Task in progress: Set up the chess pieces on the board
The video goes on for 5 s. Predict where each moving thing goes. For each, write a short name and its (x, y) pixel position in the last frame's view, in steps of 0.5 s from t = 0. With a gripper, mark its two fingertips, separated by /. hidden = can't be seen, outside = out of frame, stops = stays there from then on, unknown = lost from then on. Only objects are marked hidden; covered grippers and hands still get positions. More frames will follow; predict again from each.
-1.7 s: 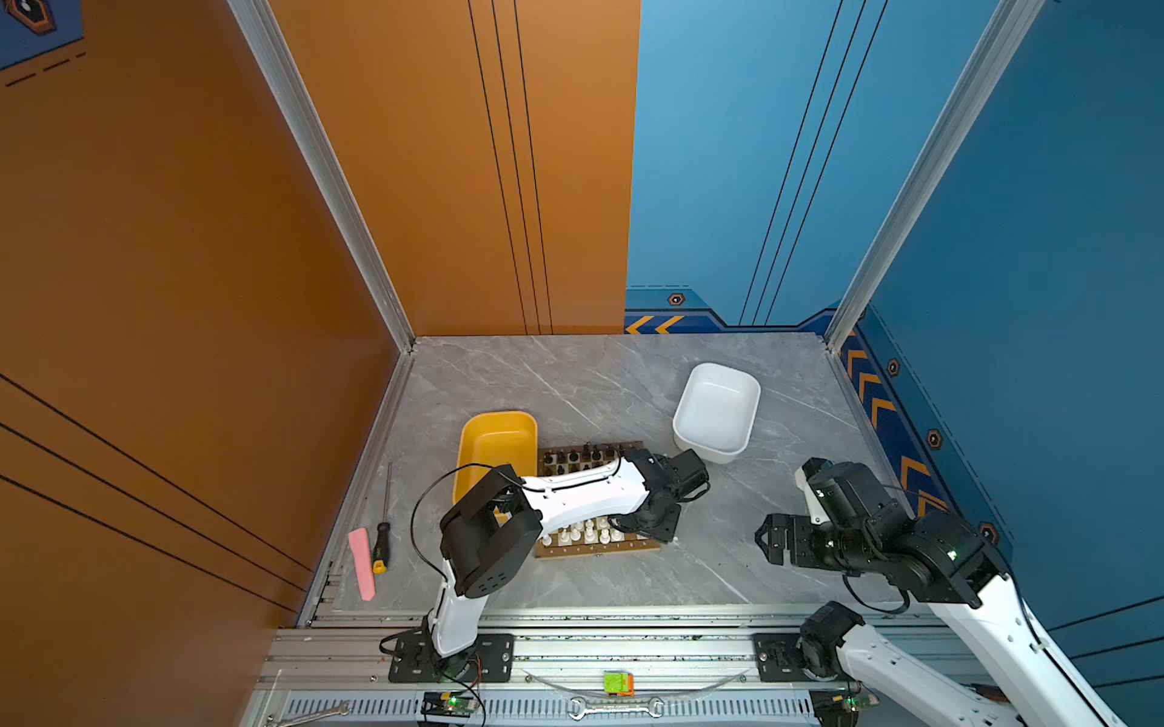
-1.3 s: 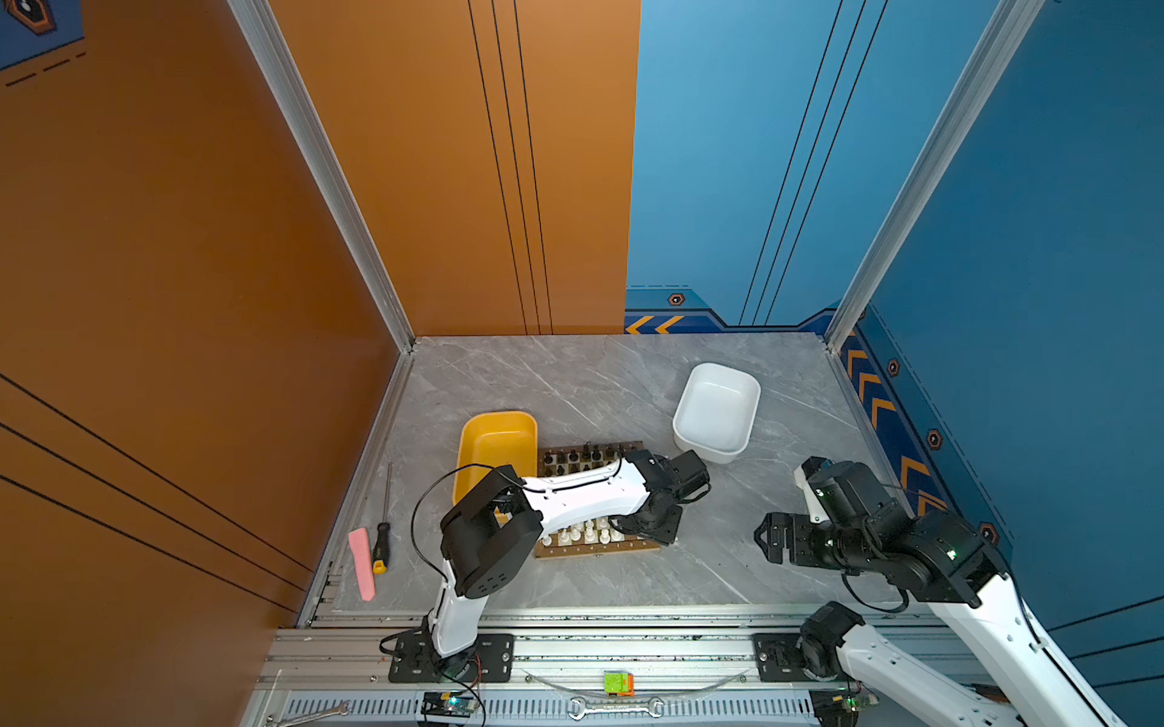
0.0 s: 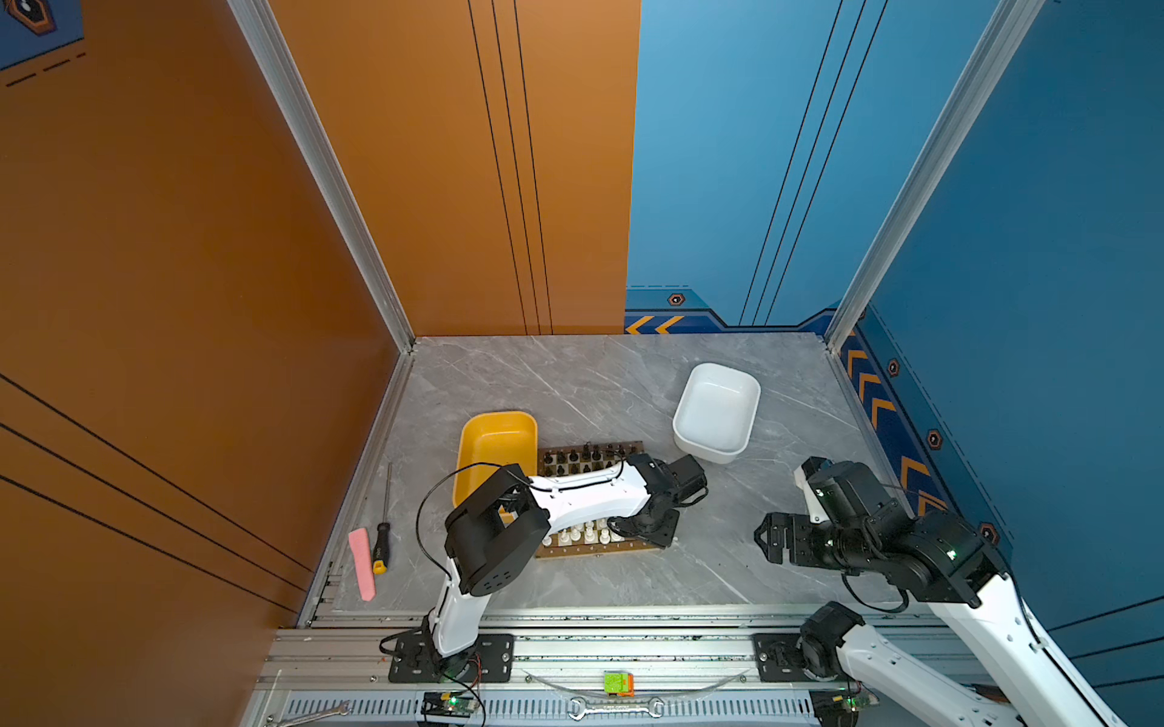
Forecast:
robot's left gripper: (639, 534)/(658, 540) (633, 533)/(653, 540) (630, 512)/(652, 517) (524, 487)/(547, 483) (474, 491)/(492, 485) (479, 495)/(496, 491) (482, 496)/(493, 493) stops
robot's right gripper: (755, 537)/(810, 542) (755, 536)/(809, 542) (744, 527)/(797, 532) (694, 487)/(742, 487) (655, 452)/(699, 451) (644, 443)/(688, 442) stops

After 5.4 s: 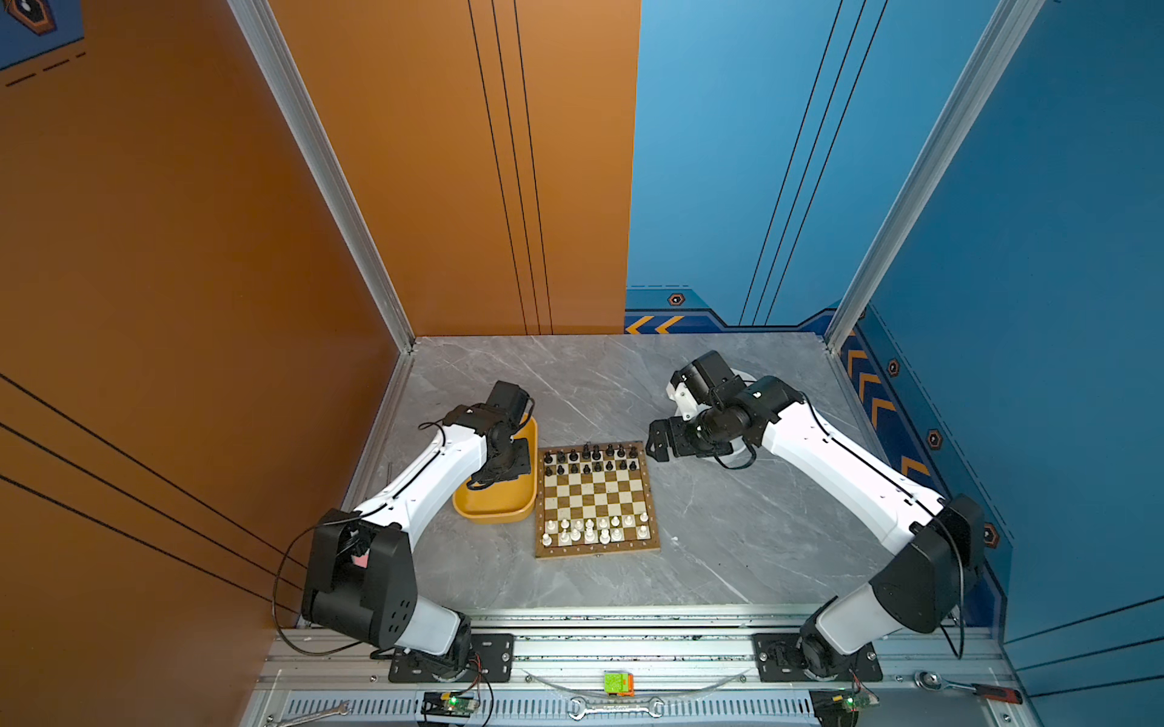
robot's left gripper: (508, 474)/(511, 473) (561, 502)/(565, 502) (620, 530)/(624, 531) (629, 523)/(633, 524) (628, 531)/(632, 532) (627, 536)/(631, 537) (629, 537)/(632, 538) (628, 536)/(636, 539) (625, 532)/(636, 534) (621, 521)/(637, 525) (578, 449)/(610, 450)
robot's right gripper: (648, 451)/(692, 447) (679, 493)/(724, 488) (709, 517)/(757, 513) (716, 515)/(765, 513) (718, 513)/(768, 513) (722, 514)/(772, 515) (725, 512)/(775, 514) (728, 513)/(778, 515) (729, 513)/(778, 515) (726, 513)/(776, 515) (721, 481)/(770, 484)

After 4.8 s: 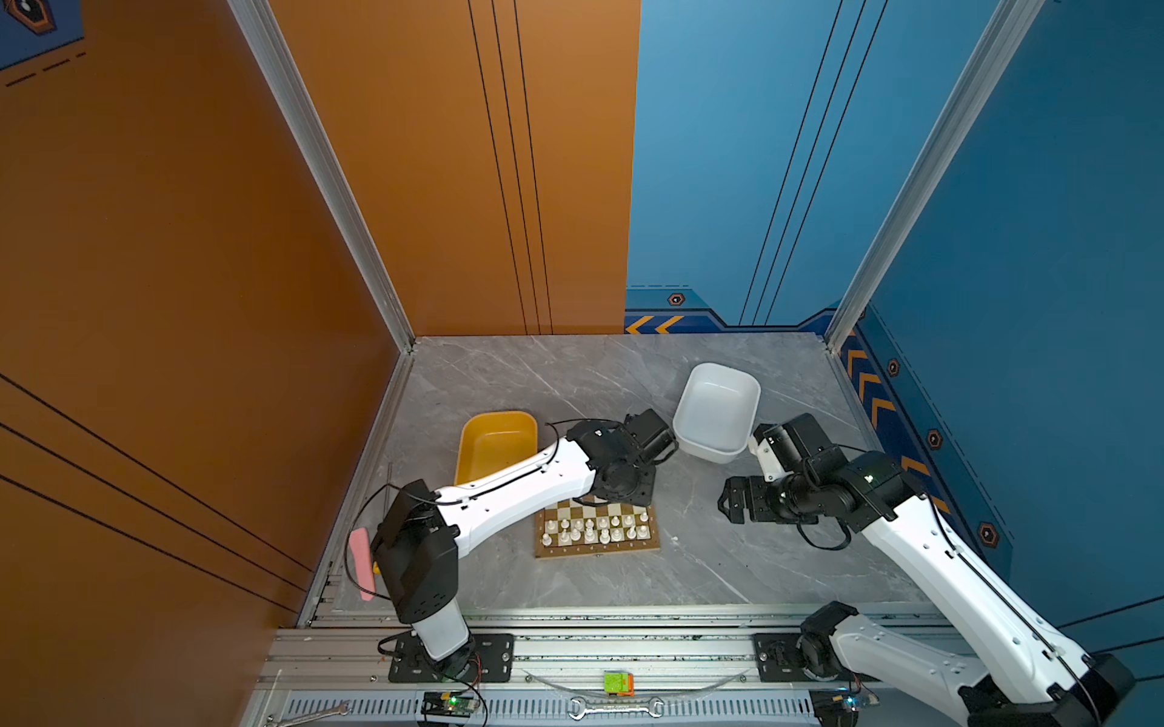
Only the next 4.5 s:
robot's left gripper: (621, 490)/(642, 493) (466, 428)/(513, 417) (430, 451)/(475, 440) (441, 447)/(484, 439) (462, 435)/(505, 433) stops
robot's right gripper: (720, 506)/(769, 507) (751, 434)/(801, 444) (772, 452)/(820, 463) (767, 454)/(813, 465) (765, 447)/(810, 457) (755, 445)/(801, 452) (753, 439)/(799, 444) (757, 437)/(802, 442) stops

